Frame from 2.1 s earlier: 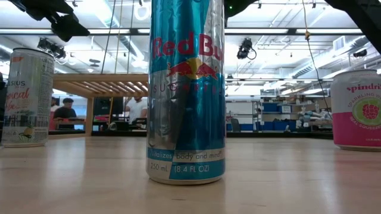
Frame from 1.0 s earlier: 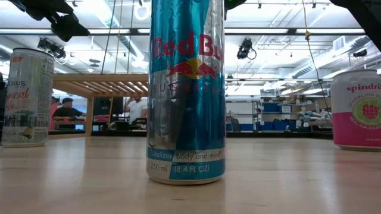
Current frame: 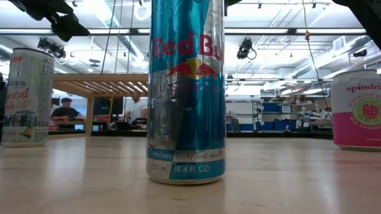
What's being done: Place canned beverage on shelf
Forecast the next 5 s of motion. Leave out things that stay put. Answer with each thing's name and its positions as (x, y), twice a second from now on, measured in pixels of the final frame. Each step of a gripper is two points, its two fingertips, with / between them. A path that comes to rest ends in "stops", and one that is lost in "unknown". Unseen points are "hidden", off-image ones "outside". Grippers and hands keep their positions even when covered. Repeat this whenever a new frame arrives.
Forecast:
robot's right gripper: (148, 56)/(158, 62) (142, 48)/(151, 58) (136, 40)/(149, 55) (140, 48)/(159, 54) (145, 53)/(166, 55) (147, 53)/(168, 56) (148, 55)/(168, 59) (147, 55)/(165, 61) (149, 56)/(162, 60) (147, 53)/(160, 57) (147, 51)/(160, 56)

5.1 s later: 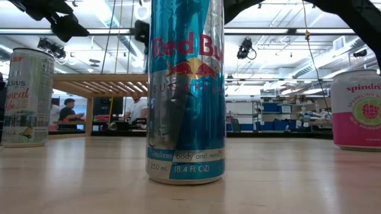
robot's right gripper: (146, 54)/(159, 59) (144, 52)/(158, 55) (148, 59)/(162, 63) (147, 59)/(161, 63) (144, 59)/(158, 63) (144, 59)/(159, 63) (146, 60)/(161, 64) (145, 59)/(160, 64) (144, 59)/(159, 63) (145, 60)/(160, 64) (142, 61)/(159, 65)

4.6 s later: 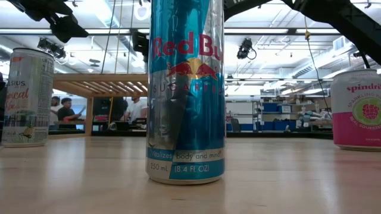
robot's left gripper: (87, 37)/(71, 15) (87, 37)/(71, 15) (87, 37)/(71, 15) (88, 37)/(71, 15) (88, 35)/(73, 13) (87, 37)/(74, 11) (91, 30)/(78, 5) (98, 33)/(90, 11) (108, 32)/(103, 14) (114, 37)/(107, 20) (118, 32)/(112, 14)
robot's right gripper: (144, 61)/(159, 64) (142, 61)/(159, 65) (143, 54)/(161, 57) (147, 23)/(164, 27) outside outside outside (199, 16)/(205, 23) (207, 40)/(211, 45) (207, 41)/(211, 48) (208, 80)/(214, 81)

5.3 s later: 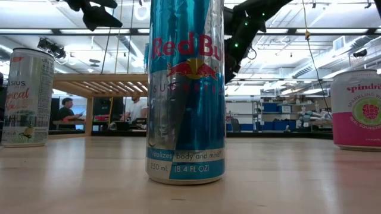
pink and white Spindrift can: hidden hidden hidden hidden hidden (217, 113) (221, 81) (224, 78) hidden hidden (155, 7)
robot's left gripper: (121, 26)/(116, 8) (123, 34)/(119, 17) (124, 36)/(119, 19) (126, 33)/(121, 17) (126, 34)/(121, 17) (121, 39)/(116, 24) (124, 35)/(118, 18) (122, 34)/(114, 16) (141, 30)/(135, 9) (157, 22)/outside (163, 2)/outside
robot's right gripper: (210, 90)/(215, 91) (209, 97)/(215, 98) (207, 101)/(214, 102) (205, 105)/(213, 105) (206, 104)/(213, 105) (209, 94)/(215, 96) (215, 58)/(219, 64) (215, 55)/(219, 62) (199, 19)/(199, 33) outside/(177, 1) outside

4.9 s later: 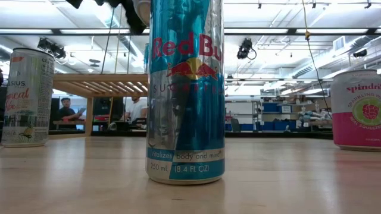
pink and white Spindrift can: (155, 8) (155, 3) (157, 4) (163, 12) hidden hidden hidden hidden hidden (168, 21) (166, 19)
robot's left gripper: (163, 5)/outside (168, 1)/outside (170, 2)/outside (163, 9)/outside (166, 14)/outside (169, 21)/outside (169, 26)/outside (162, 35)/(154, 3) (163, 35)/(155, 3) (164, 33)/(157, 1) (164, 33)/(157, 0)
robot's right gripper: outside outside outside outside outside/(186, 14) outside/(186, 13) outside/(186, 13) outside/(184, 9) outside/(182, 7) outside/(181, 5) outside/(180, 1)

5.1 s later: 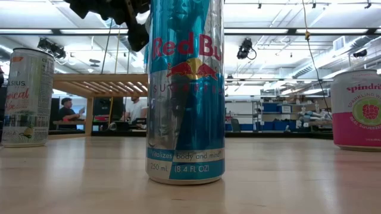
pink and white Spindrift can: (166, 18) (161, 11) (158, 4) (160, 2) (160, 2) (162, 3) (164, 3) (163, 5) (161, 7) (160, 20) hidden
robot's left gripper: (164, 32)/(156, 0) (169, 7)/outside outside outside outside outside outside outside outside (172, 12)/outside (156, 6)/outside
robot's right gripper: outside/(179, 0) outside outside outside outside outside outside outside outside outside outside

